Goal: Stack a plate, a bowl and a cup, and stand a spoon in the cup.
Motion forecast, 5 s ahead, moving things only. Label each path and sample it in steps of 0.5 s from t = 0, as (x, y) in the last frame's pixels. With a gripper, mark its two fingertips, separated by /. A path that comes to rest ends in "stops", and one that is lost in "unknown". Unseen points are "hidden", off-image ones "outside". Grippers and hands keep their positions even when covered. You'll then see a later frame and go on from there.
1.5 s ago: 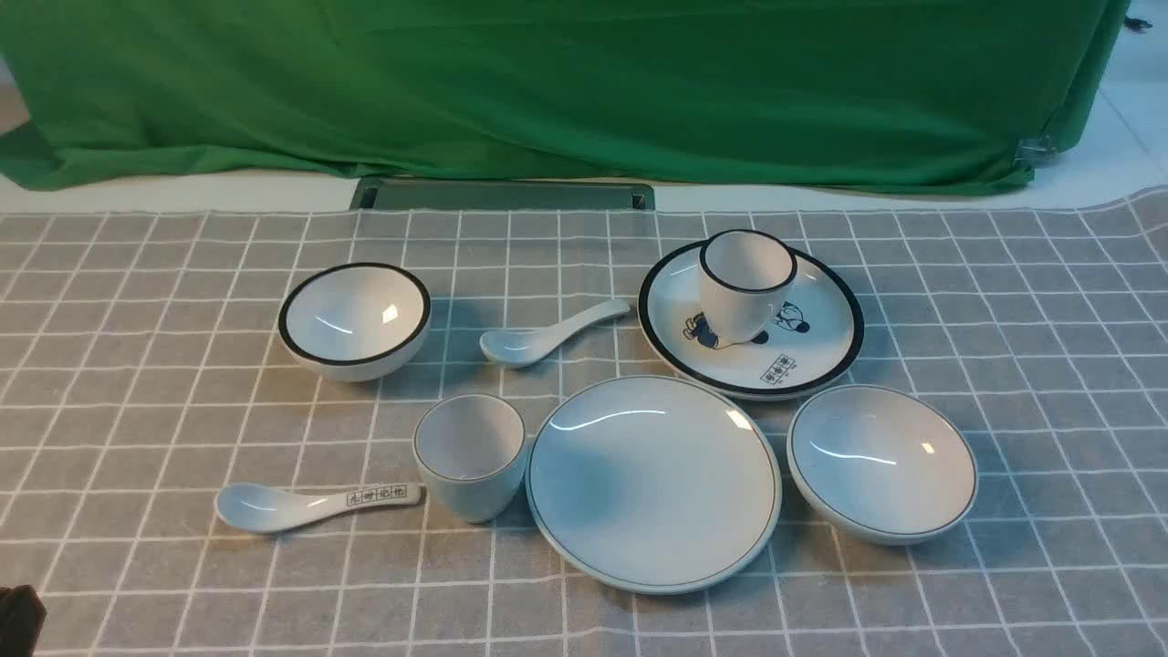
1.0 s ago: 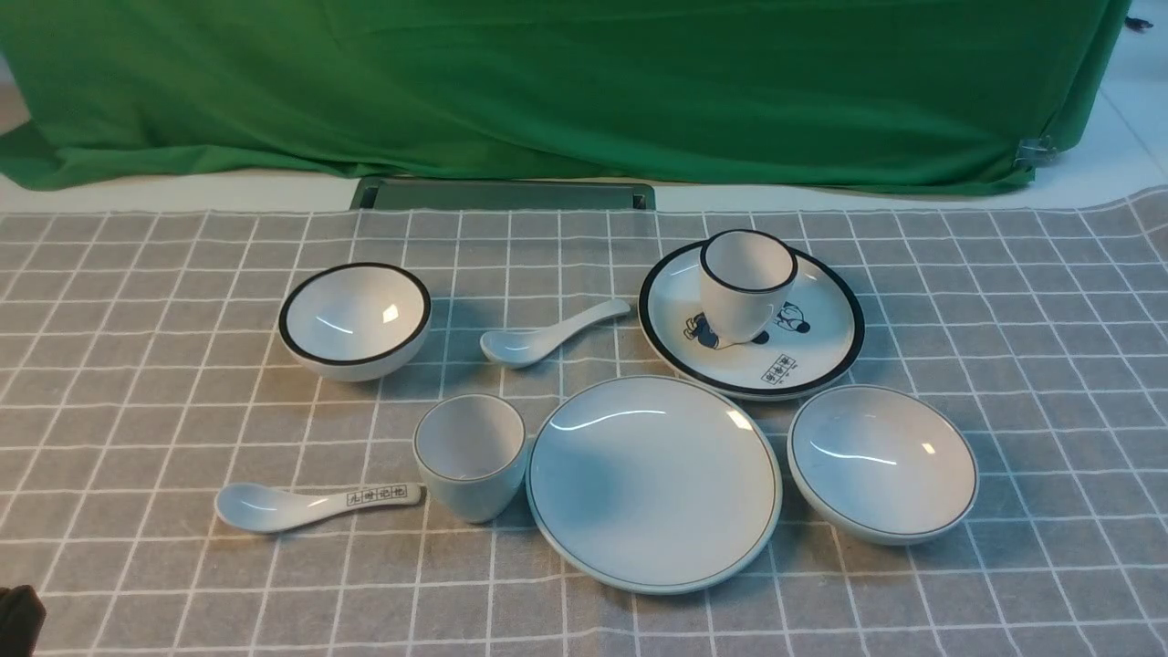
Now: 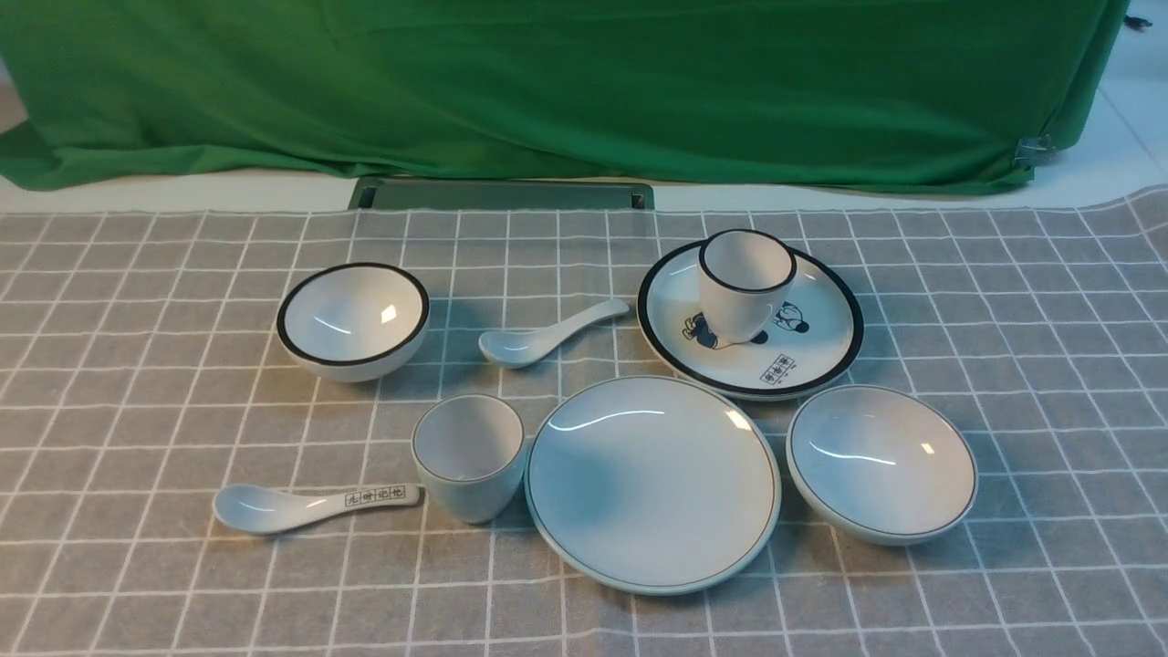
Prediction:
white bowl with thin rim line: (881, 465) (881, 465) (881, 465) (881, 465) (879, 463) (865, 453) (851, 442) (732, 440) (666, 444) (653, 453) (652, 456)
robot's left gripper: outside (211, 425)/(214, 426) (395, 549)/(398, 550) (394, 534)/(396, 536) (369, 524)/(371, 526) (355, 526)/(358, 528) (350, 547)/(353, 550) (353, 547)/(355, 549) (354, 549)/(357, 552) (392, 537)/(394, 540) (489, 447)/(503, 464)
robot's right gripper: outside outside outside (1146, 521)/(1161, 512) (887, 512)/(920, 462) (824, 531)/(847, 488) (820, 496)/(826, 487) (643, 520)/(648, 508) (616, 536)/(631, 506) (605, 490)/(645, 422) (882, 583)/(896, 555)

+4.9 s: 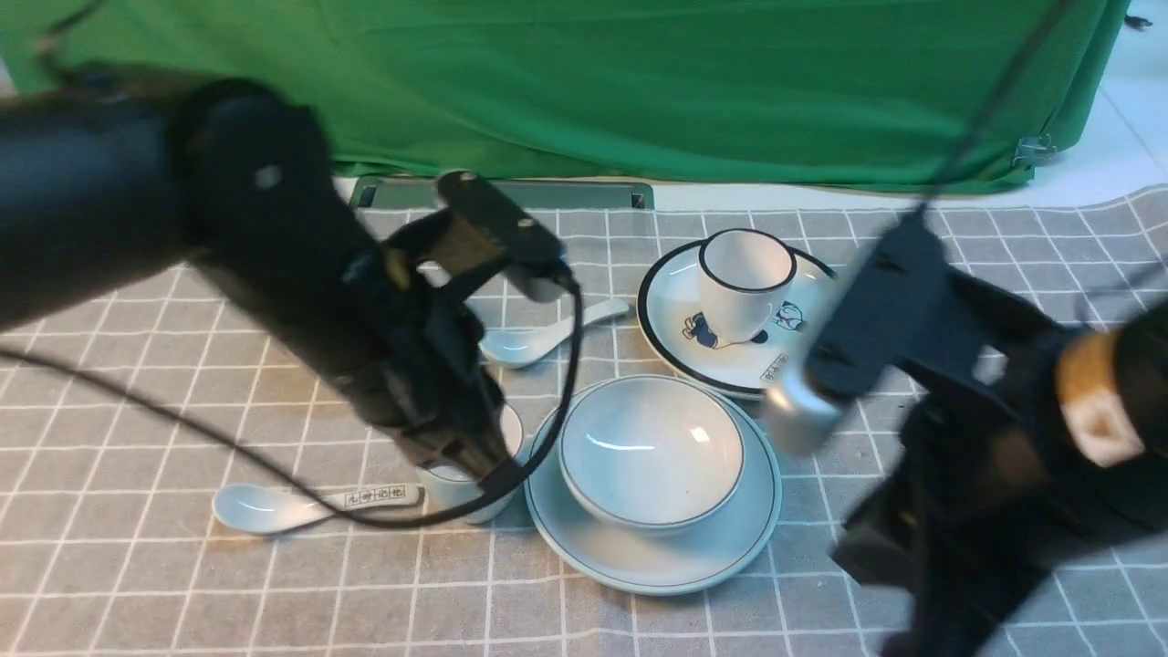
white cup with thin rim line: (469, 456) (539, 427) (609, 397) (641, 397) (648, 418) (653, 434) stops
plain white ceramic spoon: (549, 336) (549, 336) (549, 336) (549, 336) (549, 336) (549, 336) (549, 336) (549, 336) (543, 337) (543, 299) (584, 279)
robot's left gripper: (480, 447)/(488, 457) (460, 480)/(487, 517) (617, 363)/(619, 366) (663, 462)/(665, 465) (659, 454)/(677, 483) (652, 287)/(690, 325) (557, 248)/(583, 272) (577, 284)/(605, 321) (570, 300)/(593, 334) (584, 301)/(591, 308) (640, 235)/(652, 244)
robot's right gripper: (846, 556)/(859, 530) (981, 655)/(1003, 616) outside/(1081, 621) outside/(1098, 643) outside/(1098, 643) (1049, 644)/(1072, 603) outside/(1082, 615) outside/(1091, 629) stops

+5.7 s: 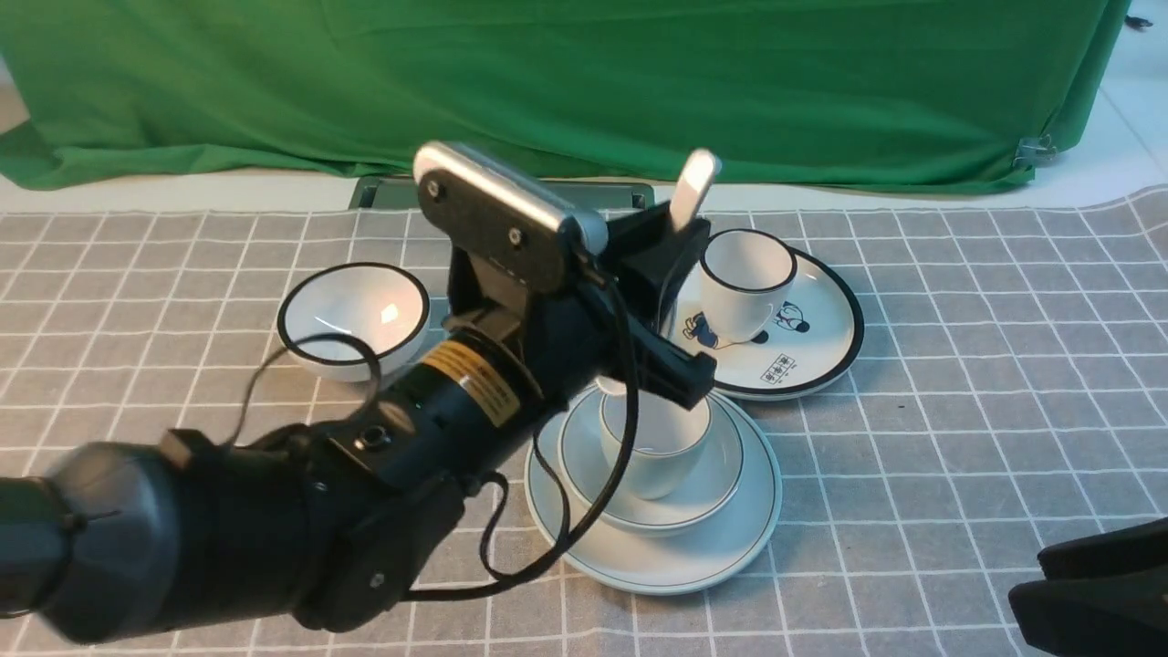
plain white ceramic spoon: (662, 279) (695, 346) (683, 376) (685, 396) stops
robot's left gripper: (679, 222)/(695, 231) (712, 283)/(727, 292) (694, 344)/(712, 357) (671, 317)/(729, 357) (592, 274)/(607, 286) (305, 465)/(306, 466) (307, 521)/(308, 523) stops
robot's right gripper: (1027, 610)/(1056, 573) (1043, 640)/(1074, 604) (1042, 641)/(1073, 606) outside/(1060, 623) (1036, 592)/(1064, 550) (1041, 558)/(1046, 549) (1038, 558)/(1047, 543) (1130, 472)/(1135, 468) outside outside outside

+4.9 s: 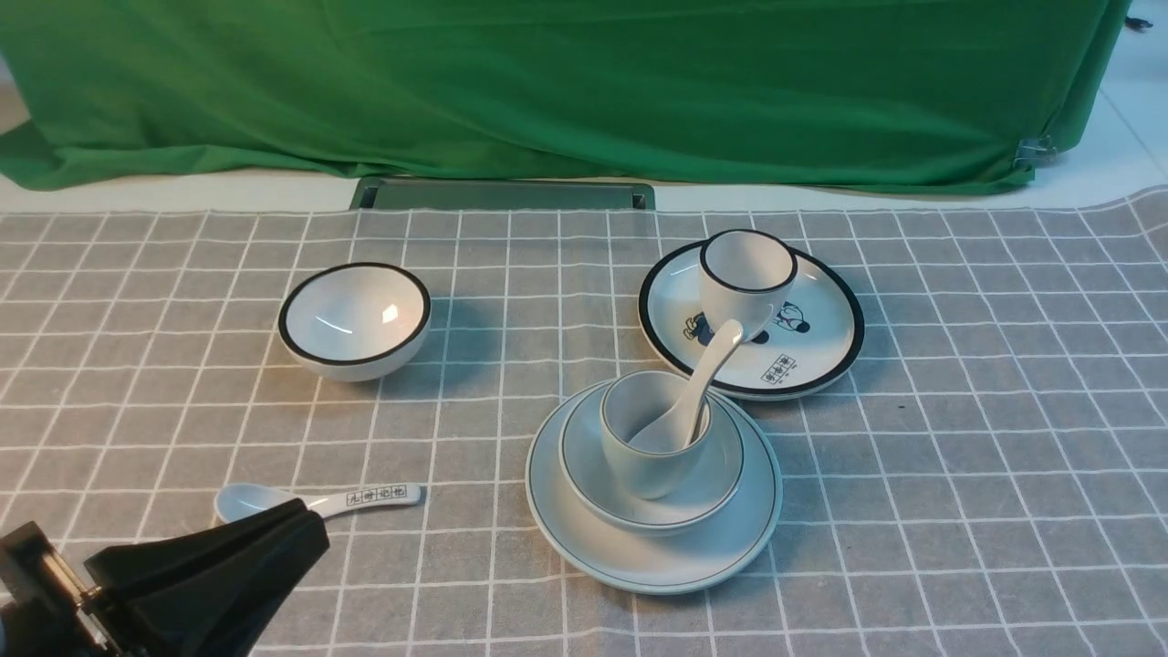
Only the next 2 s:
robot's left gripper: (307, 525)/(309, 527) (144, 482)/(147, 483) (21, 603)/(23, 603) (11, 600)/(14, 600) (10, 600)/(13, 600)

